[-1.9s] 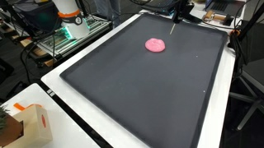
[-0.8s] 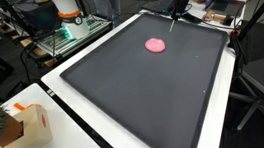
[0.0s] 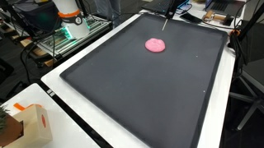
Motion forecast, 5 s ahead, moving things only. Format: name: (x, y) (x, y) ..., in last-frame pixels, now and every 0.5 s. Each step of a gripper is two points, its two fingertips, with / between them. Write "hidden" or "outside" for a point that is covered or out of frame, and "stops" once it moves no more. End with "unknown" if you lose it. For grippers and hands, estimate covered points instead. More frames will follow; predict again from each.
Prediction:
thin wooden stick: (165, 24) (163, 25) (161, 24) (162, 25) (162, 27) (163, 28) (165, 30) (167, 32) (169, 30) (171, 28) (171, 23)
gripper: (168, 19)/(168, 19) (166, 20)/(166, 20) (165, 18)/(165, 19) (165, 20)/(165, 21) (166, 21)/(166, 22) (166, 22)/(166, 24) (168, 24)/(168, 25) (170, 27)/(171, 28) (173, 26)/(173, 26) (172, 23)/(173, 23) (172, 18)/(173, 17)

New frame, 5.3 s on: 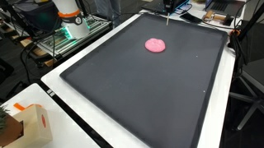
thin wooden stick: (168, 19) (162, 11) (158, 8) (158, 9) (159, 14) (160, 24) (160, 32) (160, 36) (161, 38) (161, 39) (161, 40)
gripper: (168, 13)/(170, 12) (162, 5)/(164, 4) (159, 2)/(160, 1) (159, 2)/(160, 1) (159, 8)/(160, 7) (161, 20)/(162, 19) (161, 29)/(162, 28) (161, 33)/(162, 32) (161, 36)/(162, 34) (161, 37)/(162, 36) (162, 38)/(162, 37)

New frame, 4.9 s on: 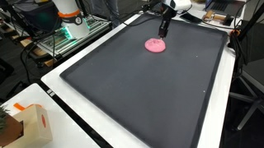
thin wooden stick: (161, 40) (161, 40) (162, 40) (162, 39) (163, 37) (164, 30) (165, 19) (162, 9) (161, 6) (161, 7) (157, 14)
gripper: (162, 38)/(162, 37) (162, 38)/(163, 37) (162, 38)/(163, 37) (162, 38)/(163, 36) (164, 35)/(164, 33) (165, 27)/(166, 25) (166, 14)/(167, 13) (163, 3)/(164, 2) outside (162, 0)/outside (156, 11)/(158, 9)

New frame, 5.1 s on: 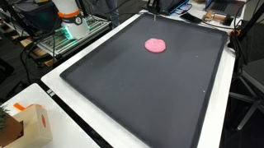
thin wooden stick: (155, 16) (149, 27) hidden hidden hidden hidden hidden hidden hidden hidden hidden
gripper: (154, 15)/(155, 12) (148, 27)/(149, 24) (144, 35)/(145, 33) (142, 41)/(143, 38) (142, 44)/(143, 42) (142, 47)/(143, 44) (143, 48)/(144, 46) (144, 48)/(145, 46) (145, 49)/(146, 46) (149, 49)/(150, 47) (156, 46)/(157, 43)

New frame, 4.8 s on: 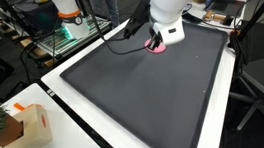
thin wooden stick: hidden (162, 42) (166, 36) (167, 32) (165, 29) (162, 30) (159, 30) (157, 30) (155, 30) (157, 24) (160, 18)
gripper: (153, 48)/(154, 45) (162, 42)/(163, 40) (169, 34)/(169, 32) (171, 28)/(170, 27) (171, 25)/(169, 24) (166, 26)/(164, 25) (163, 27)/(162, 26) (161, 27)/(159, 26) (160, 27)/(158, 26) (160, 24)/(158, 23) (165, 14)/(163, 13)

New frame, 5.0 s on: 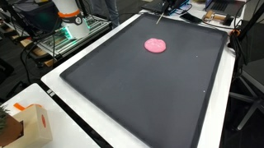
thin wooden stick: (160, 18) (165, 5) hidden hidden (167, 0) (167, 2) (166, 10) (162, 22) (160, 31) (158, 34) (156, 37)
gripper: (165, 14)/(163, 13) outside outside outside outside outside (170, 13)/(168, 11) (166, 24)/(164, 23) (163, 29)/(161, 28) (161, 32)/(159, 31) (159, 35)/(157, 34)

